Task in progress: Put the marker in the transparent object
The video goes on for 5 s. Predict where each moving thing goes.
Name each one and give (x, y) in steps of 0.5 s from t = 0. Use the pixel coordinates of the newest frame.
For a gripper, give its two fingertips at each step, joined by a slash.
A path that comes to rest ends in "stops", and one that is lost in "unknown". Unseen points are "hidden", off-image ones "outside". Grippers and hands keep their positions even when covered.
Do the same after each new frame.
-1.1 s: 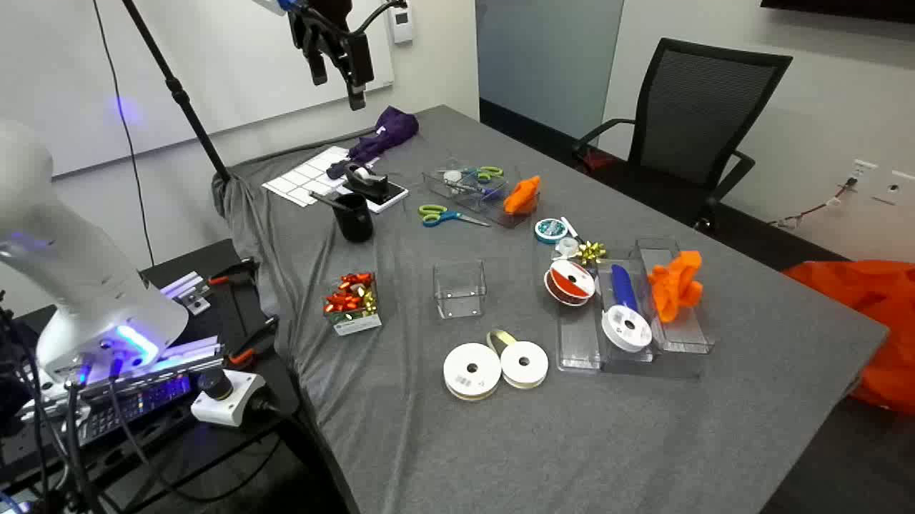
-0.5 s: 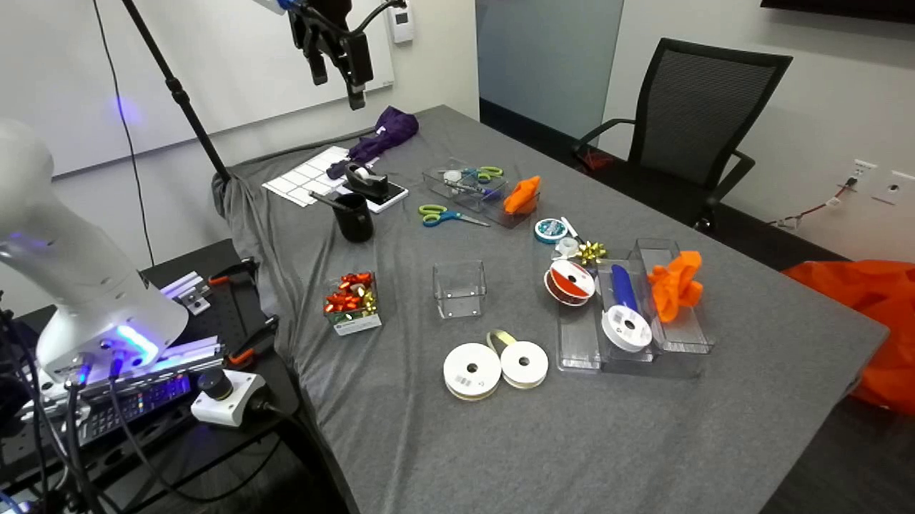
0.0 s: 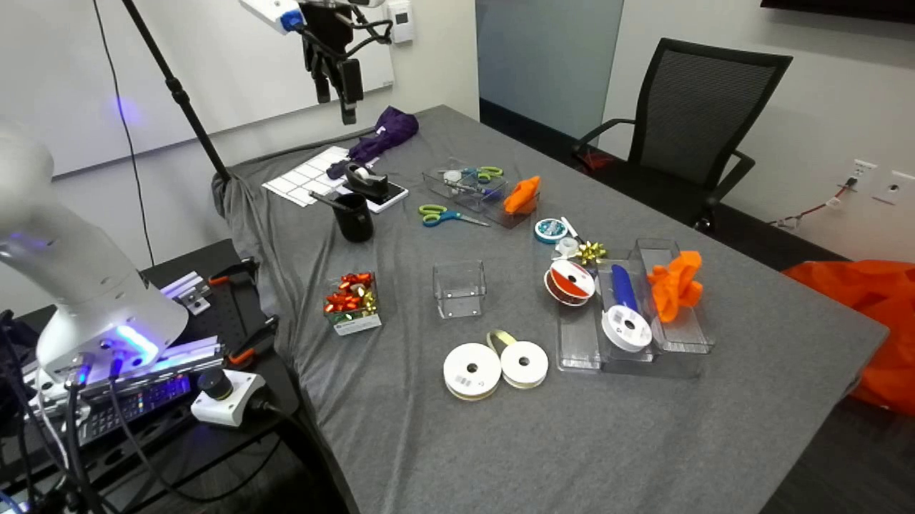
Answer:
gripper: (351, 120)/(327, 101) (353, 151)/(335, 133) (348, 174)/(331, 157) (342, 184)/(326, 168) (342, 186)/(326, 171) (339, 199)/(323, 184) (344, 206)/(328, 191) (343, 211)/(328, 196) (339, 212)/(330, 202) (335, 208)/(333, 206) (332, 207)/(330, 204)

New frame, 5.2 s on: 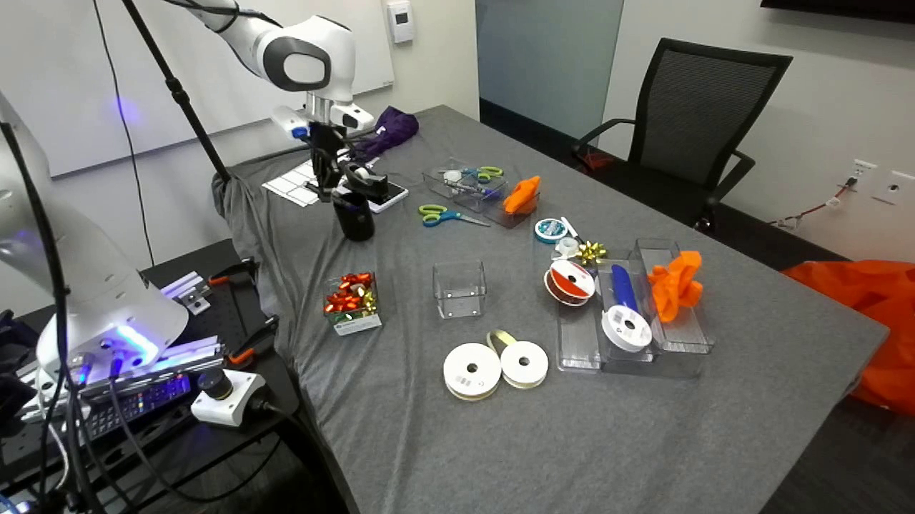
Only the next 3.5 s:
grey marker with blue cap: (335, 198) (337, 165) (374, 153) (416, 150) (442, 159) (463, 170) (470, 181) (472, 184)
gripper: (328, 201)/(325, 198) (324, 168)/(321, 165) (364, 143)/(363, 140) (409, 152)/(409, 149) (437, 156)/(437, 153) (454, 173)/(455, 170) (463, 181)/(463, 177) (459, 177)/(458, 166)

